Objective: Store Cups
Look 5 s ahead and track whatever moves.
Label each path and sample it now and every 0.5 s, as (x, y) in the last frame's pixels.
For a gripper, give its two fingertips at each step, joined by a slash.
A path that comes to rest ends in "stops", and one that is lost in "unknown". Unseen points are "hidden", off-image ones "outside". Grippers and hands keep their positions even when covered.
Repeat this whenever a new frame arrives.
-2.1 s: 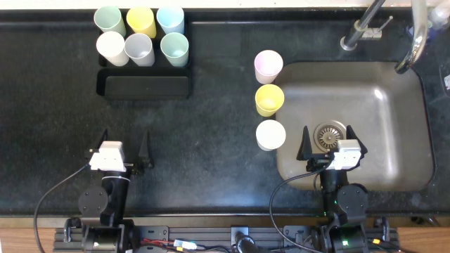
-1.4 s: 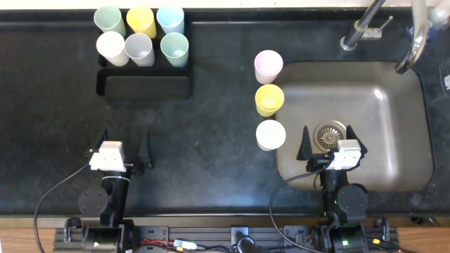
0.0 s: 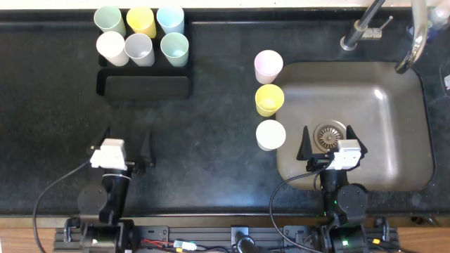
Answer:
pink cup: (269, 67) (269, 67) (269, 67) (269, 67) (269, 67) (262, 60) (251, 49) (222, 46) (117, 70) (104, 72) (108, 72)
robot's left gripper: (109, 124)/(147, 128) (141, 64)/(182, 76) (207, 52)/(247, 53) (223, 61)/(258, 60) (231, 60)/(264, 58) (244, 61)/(262, 59) (256, 59)/(256, 59) (178, 24)/(178, 24) (85, 83)/(85, 83) (93, 81)/(93, 80) (99, 79)/(99, 78)

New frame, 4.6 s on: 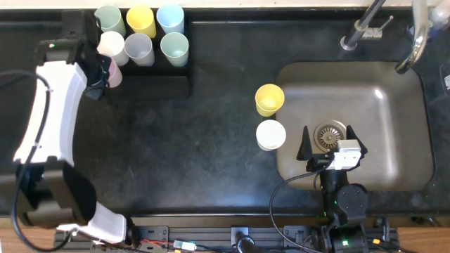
yellow cup: (269, 100) (269, 100) (269, 100) (269, 100) (269, 100) (269, 100) (269, 100) (267, 90) (184, 63) (132, 62) (137, 73)
robot's left gripper: (96, 80)/(96, 80) (100, 79)/(100, 79) (101, 81)/(101, 81) (99, 89)/(103, 76) (102, 43)/(127, 17) (220, 80)/(258, 79) (245, 98)/(271, 98) (257, 95)/(258, 95) (159, 50)/(160, 50) (127, 82)/(127, 82) (136, 86)/(136, 86)

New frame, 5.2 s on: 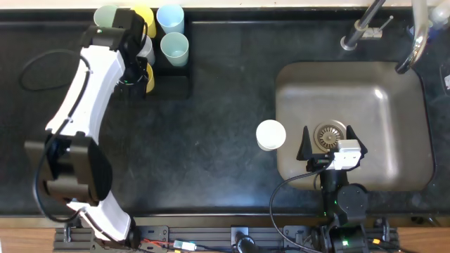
robot's left gripper: (138, 88)/(138, 88) (138, 87)/(138, 86) (137, 91)/(138, 84) (121, 80)/(122, 57) (55, 19)/(102, 10) (86, 105)/(131, 107) (107, 125)/(145, 126) (110, 128)/(147, 129) stops
robot's right gripper: (309, 128)/(349, 127) (309, 128)/(349, 127) (309, 128)/(349, 127) (309, 128)/(349, 127) (309, 128)/(349, 127) (309, 128)/(349, 127) (309, 128)/(349, 127) (309, 128)/(349, 127) (309, 128)/(349, 127) (309, 128)/(349, 127) (309, 119)/(353, 112)

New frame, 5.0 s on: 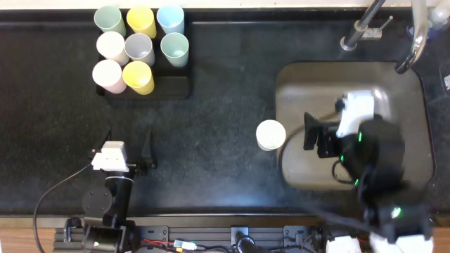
white cup: (271, 135) (271, 135) (271, 135) (267, 128) (240, 96) (178, 57) (174, 67) (174, 77) (174, 80) (170, 78) (168, 77)
robot's right gripper: (309, 119)/(353, 112) (286, 137)/(322, 134) (275, 133)/(304, 130) (287, 132)/(287, 132) (263, 91)/(263, 91) (197, 57)/(197, 57) (191, 67)/(191, 67) (189, 76)/(189, 76) (190, 80)/(190, 80) (186, 83)/(197, 78) (239, 33)/(279, 21)

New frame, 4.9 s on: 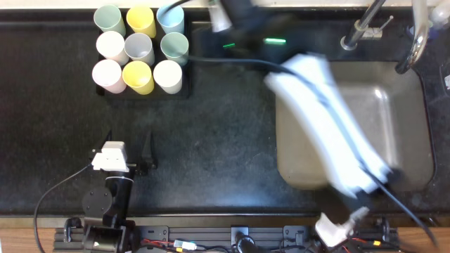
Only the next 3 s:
robot's right gripper: (207, 46)/(238, 35) (302, 69)/(352, 57) (315, 121)/(367, 111) (308, 124)/(351, 119) (302, 131)/(342, 126) stops

